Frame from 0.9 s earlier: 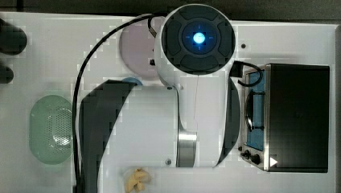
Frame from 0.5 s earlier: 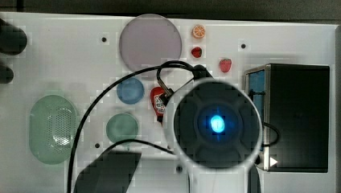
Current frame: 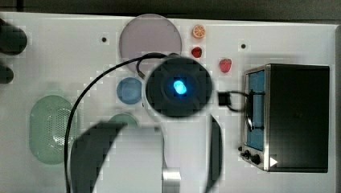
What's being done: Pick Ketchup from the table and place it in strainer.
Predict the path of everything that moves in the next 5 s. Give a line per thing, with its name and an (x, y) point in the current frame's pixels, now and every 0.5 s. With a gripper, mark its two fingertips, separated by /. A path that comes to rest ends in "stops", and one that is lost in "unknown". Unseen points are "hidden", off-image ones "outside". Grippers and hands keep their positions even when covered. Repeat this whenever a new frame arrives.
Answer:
red ketchup bottle: hidden hidden hidden hidden hidden (157, 95) (142, 93) (105, 103) (64, 121) (50, 128) (57, 128)
gripper: (184, 120)/(158, 98) (174, 112)/(149, 106) (173, 101)/(148, 103) (170, 109)/(149, 112) (168, 115)/(153, 117) (167, 107)/(151, 109) (155, 100)/(135, 103) (108, 112)/(87, 113) (63, 134)/(42, 134) (58, 137)/(32, 133) (67, 138)/(41, 132)

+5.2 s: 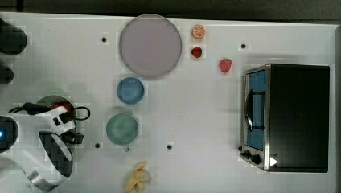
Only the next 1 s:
gripper: (76, 136)/(50, 129) (128, 115)/(102, 97) (194, 127)/(175, 97)

